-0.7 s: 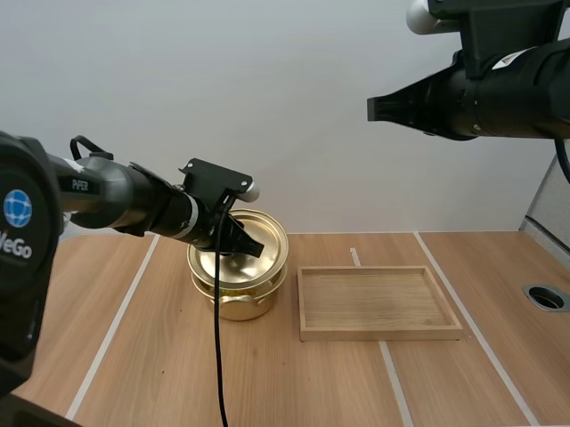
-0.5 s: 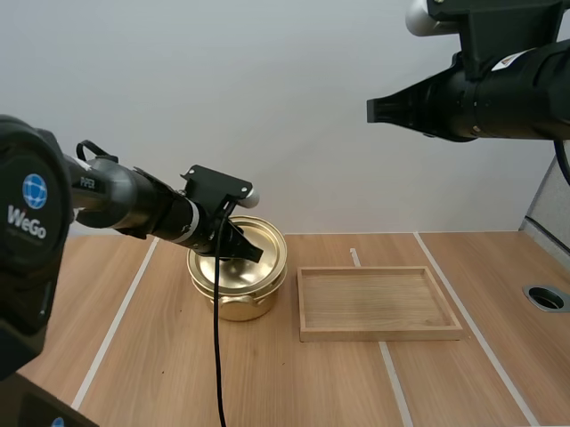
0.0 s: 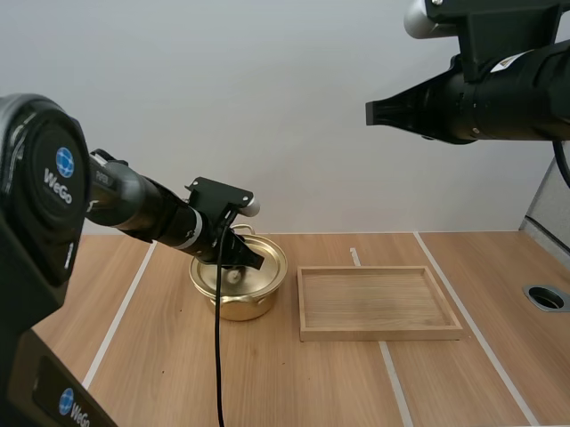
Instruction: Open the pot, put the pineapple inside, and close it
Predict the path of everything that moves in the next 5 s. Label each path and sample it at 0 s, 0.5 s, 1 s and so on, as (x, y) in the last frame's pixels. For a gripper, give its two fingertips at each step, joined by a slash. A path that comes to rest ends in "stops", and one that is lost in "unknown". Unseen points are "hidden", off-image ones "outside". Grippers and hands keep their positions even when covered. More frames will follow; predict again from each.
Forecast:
robot's left gripper: (237, 259)/(249, 263) (239, 262)/(251, 267) (233, 256)/(260, 266) (232, 217)/(266, 228) (196, 134)/(241, 146) (132, 34)/(196, 50) outside outside (112, 113)/(112, 113) (156, 239)/(156, 239) (160, 273)/(160, 273)
robot's right gripper: (414, 114)/(414, 114) (414, 115)/(414, 115) (414, 115)/(414, 115) (414, 115)/(414, 115) (420, 92)/(420, 92) (417, 80)/(417, 80) stops

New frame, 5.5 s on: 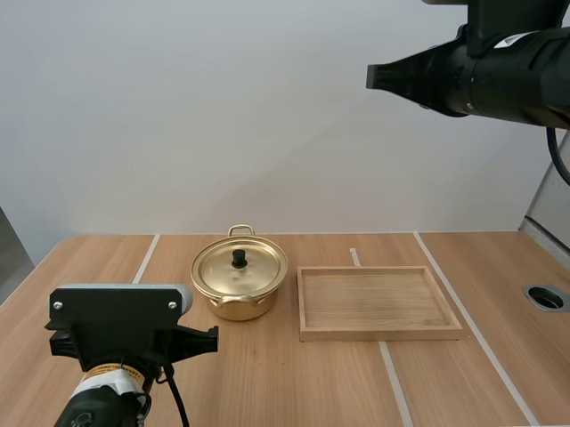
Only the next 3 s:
robot's right gripper: (416, 79)/(416, 79) (416, 79)/(416, 79) (417, 178)/(417, 178) (409, 271)/(409, 271) (404, 307)/(404, 307) (403, 317)/(403, 317) (403, 317)/(403, 317)

